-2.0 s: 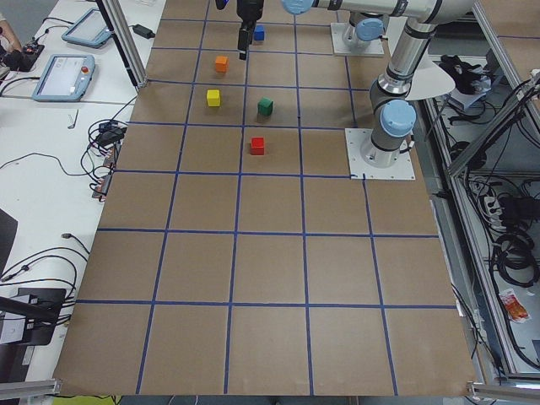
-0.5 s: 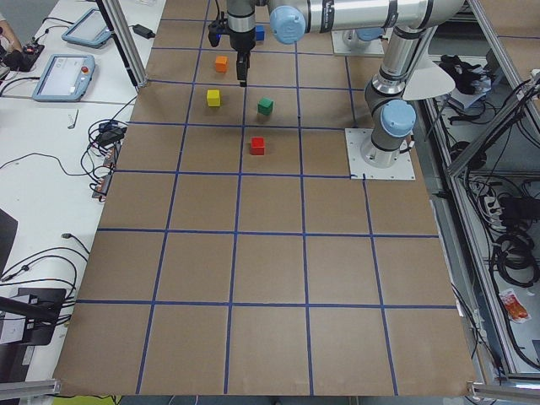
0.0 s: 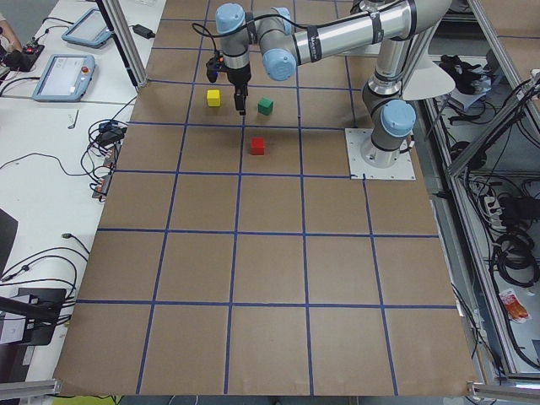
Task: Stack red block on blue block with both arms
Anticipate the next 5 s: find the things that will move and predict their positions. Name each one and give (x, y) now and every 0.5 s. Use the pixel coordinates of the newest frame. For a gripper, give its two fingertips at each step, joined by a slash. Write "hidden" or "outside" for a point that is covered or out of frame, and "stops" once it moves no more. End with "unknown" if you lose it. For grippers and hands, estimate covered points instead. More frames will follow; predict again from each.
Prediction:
red block: (257, 146) (257, 146) (257, 146) (252, 125) (245, 100) (246, 89) (248, 80) stops
robot's left gripper: (243, 125)/(246, 108) (251, 148)/(253, 130) (257, 156)/(258, 139) (255, 149)/(256, 139) (244, 108)/(247, 99) (248, 84)/(250, 76) (249, 85)/(250, 77) (238, 79)/(242, 65) (233, 49)/(238, 34) (250, 51)/(255, 34) (255, 65)/(259, 48)
robot's right gripper: outside outside outside outside outside outside outside outside (257, 1)/outside (251, 23)/(254, 12) (242, 43)/(244, 32)

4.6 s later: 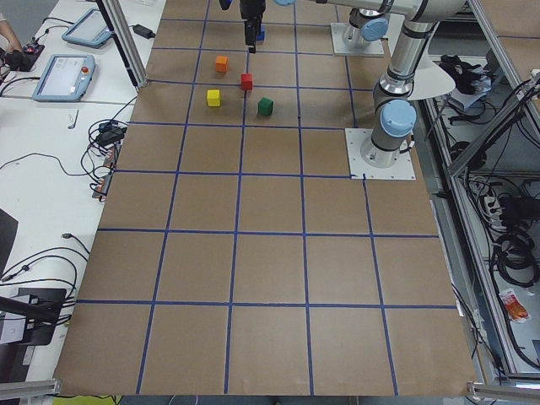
robot's left gripper: (254, 55)/(259, 38) (255, 65)/(259, 49) (253, 64)/(257, 47) (252, 64)/(255, 47) stops
robot's right gripper: (248, 29)/(251, 18) (242, 49)/(244, 37) (244, 68)/(244, 56) (244, 79)/(243, 67) (248, 84)/(247, 73) (249, 85)/(249, 74) (248, 85)/(247, 75) (247, 83)/(247, 76) (247, 62)/(246, 55) (247, 28)/(247, 21) (255, 18)/(255, 12)

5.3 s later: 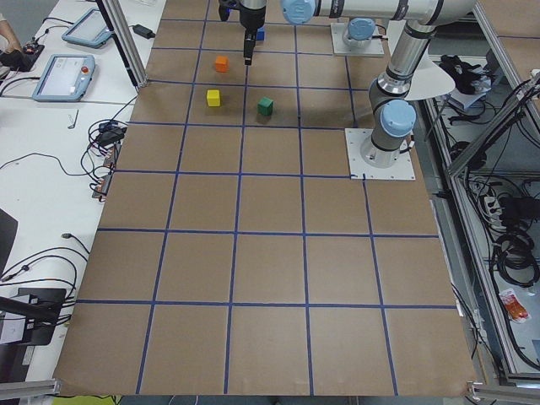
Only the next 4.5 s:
robot's right gripper: (259, 19)/(258, 14) (261, 23)/(259, 17) (261, 24)/(259, 19) (261, 25)/(259, 20) (261, 26)/(259, 21) (261, 26)/(259, 19) (260, 23)/(257, 14) (254, 6)/outside outside outside

